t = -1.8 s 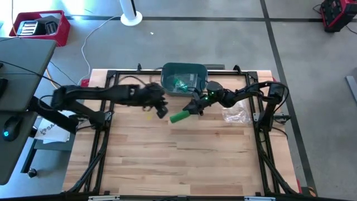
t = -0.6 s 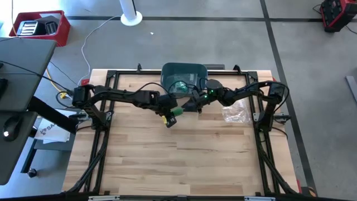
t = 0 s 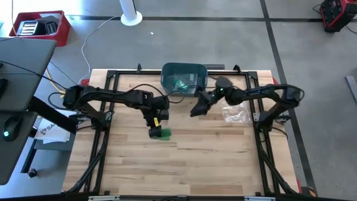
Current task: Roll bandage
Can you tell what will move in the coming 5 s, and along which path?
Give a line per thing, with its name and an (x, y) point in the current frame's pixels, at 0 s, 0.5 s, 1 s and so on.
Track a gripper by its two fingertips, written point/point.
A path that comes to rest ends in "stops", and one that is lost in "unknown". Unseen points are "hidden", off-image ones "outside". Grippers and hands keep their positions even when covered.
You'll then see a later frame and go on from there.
green bandage roll: (161, 135) (163, 131) (161, 127) stops
clear plastic bag: (235, 111) (235, 111) (235, 111) (235, 111) (235, 111) (228, 118) (224, 121) (224, 119) (208, 112) (192, 98) (183, 98)
robot's left gripper: (158, 134)/(159, 137) (161, 129)/(162, 132) (160, 125)/(160, 130) (155, 119)/(157, 126) (157, 111)/(161, 118) (157, 112)/(161, 119) (157, 114)/(161, 120) (164, 113)/(168, 119) (171, 102)/(174, 109) (179, 77)/(183, 86) (184, 84)/(185, 95)
robot's right gripper: (190, 114)/(190, 117) (196, 108)/(195, 111) (196, 104)/(195, 108) (201, 105)/(201, 107) (227, 111)/(232, 109) (214, 122)/(218, 121) (233, 128)/(233, 123) (228, 131)/(230, 127) (218, 126)/(218, 126) (203, 109)/(203, 109) (186, 103)/(186, 103)

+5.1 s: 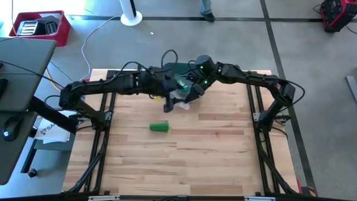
clear plastic bag: (182, 99) (182, 99) (183, 90) (183, 82) (184, 77) (188, 77) (190, 80) (191, 80) (191, 80) (191, 81) (190, 86)
robot's left gripper: (183, 88)/(184, 100) (180, 95)/(180, 105) (179, 97)/(179, 97) (180, 72)/(180, 72) (181, 72)/(181, 72) (172, 73)/(173, 77) (181, 57)/(184, 65) (185, 60)/(187, 64) (187, 61)/(188, 62) (188, 64)/(188, 64) (189, 68)/(189, 68)
robot's right gripper: (184, 103)/(184, 103) (183, 101)/(183, 101) (187, 83)/(187, 83) (199, 65)/(197, 59) (190, 66)/(190, 61) (197, 67)/(197, 67) (199, 68)/(199, 68) (199, 68)/(199, 68) (199, 69)/(199, 69) (200, 64)/(199, 60) (189, 71)/(188, 66)

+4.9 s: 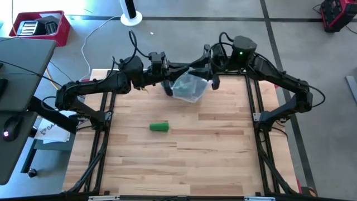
clear plastic bag: (190, 85) (191, 86) (184, 83) (183, 85) (182, 88) (182, 87) (181, 89) (181, 92) (182, 92) (184, 106) (186, 117)
robot's left gripper: (189, 67)/(189, 67) (189, 68)/(189, 68) (178, 68)/(178, 68) (177, 67)/(177, 67) (178, 70)/(178, 70) (178, 71)/(178, 71) (178, 72)/(178, 72) (178, 72)/(178, 72) (178, 72)/(178, 73) (178, 74)/(178, 76) (175, 98)/(176, 99)
robot's right gripper: (189, 72)/(188, 67) (188, 71)/(188, 70) (202, 79)/(202, 78) (203, 74)/(202, 71) (189, 76)/(189, 71) (190, 77)/(190, 72) (188, 76)/(188, 72) (186, 87)/(185, 84) (186, 86)/(186, 84) (191, 90)/(191, 90) (200, 124)/(197, 120)

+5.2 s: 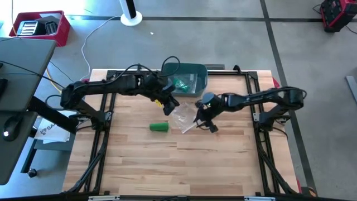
clear plastic bag: (186, 117) (184, 115) (181, 109) (178, 100) (190, 113) (201, 122) (208, 127) (208, 121) (198, 99) (186, 77) (185, 71)
robot's left gripper: (177, 103)/(178, 104) (178, 107)/(178, 108) (176, 94)/(176, 94) (174, 86)/(175, 89) (178, 96)/(179, 99) (169, 106)/(170, 108) (171, 110)/(172, 113) (171, 111)/(173, 114) (182, 98)/(182, 100) (182, 78)/(185, 82) (183, 70)/(188, 73)
robot's right gripper: (196, 128)/(194, 123) (191, 128)/(190, 126) (186, 111)/(186, 111) (180, 97)/(180, 97) (181, 99)/(181, 99) (209, 123)/(209, 123) (222, 142)/(219, 138) (222, 138)/(220, 136) (203, 109)/(203, 109) (191, 74)/(191, 74) (185, 70)/(185, 70)

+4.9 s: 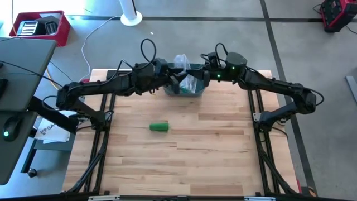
green bandage roll: (159, 127) (159, 127) (159, 127) (159, 127) (159, 127) (157, 125) (155, 124) (155, 114) (156, 116) (161, 113) (160, 117)
clear plastic bag: (185, 73) (188, 64) (179, 73) (157, 80) (140, 100) (134, 109) (129, 115) (128, 116) (147, 112) (150, 113) (152, 114)
robot's left gripper: (183, 70)/(187, 74) (186, 70)/(188, 71) (172, 74)/(172, 74) (161, 85)/(161, 85) (137, 104)/(137, 104) (129, 114)/(129, 114) (126, 118)/(126, 118) (125, 119)/(125, 119) (145, 116)/(145, 116) (149, 116)/(149, 116) (154, 118)/(154, 118)
robot's right gripper: (186, 71)/(186, 71) (185, 70)/(185, 70) (190, 75)/(190, 75) (184, 84)/(185, 82) (175, 117)/(173, 108) (167, 134)/(166, 125) (157, 130)/(158, 124) (158, 120)/(159, 119) (161, 122)/(161, 121) (165, 118)/(166, 117) (162, 123)/(162, 123)

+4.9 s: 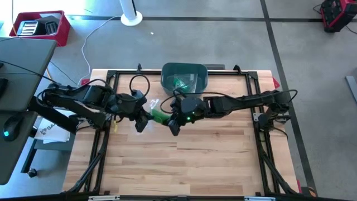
green bandage roll: (161, 117) (159, 114) (159, 118) (167, 120) (174, 119) (175, 111) (175, 105) (175, 98) (176, 100) (175, 102) (173, 113)
clear plastic bag: (152, 114) (152, 116) (155, 122) (161, 125) (166, 125) (168, 119) (168, 114) (176, 104) (176, 98) (173, 98) (172, 107)
robot's left gripper: (152, 116)/(152, 116) (158, 122)/(158, 122) (155, 125)/(155, 125) (164, 127)/(164, 127) (170, 124)/(170, 124) (171, 117)/(171, 117) (172, 110)/(172, 110) (172, 108)/(172, 108) (171, 102)/(171, 102) (171, 101)/(171, 101) (170, 109)/(170, 109)
robot's right gripper: (163, 123)/(163, 122) (159, 118)/(160, 117) (159, 126)/(161, 123) (169, 129)/(172, 127) (178, 128)/(182, 125) (181, 122)/(184, 120) (175, 114)/(179, 111) (178, 106)/(178, 106) (186, 101)/(186, 101) (184, 98)/(184, 96) (183, 85)/(181, 77)

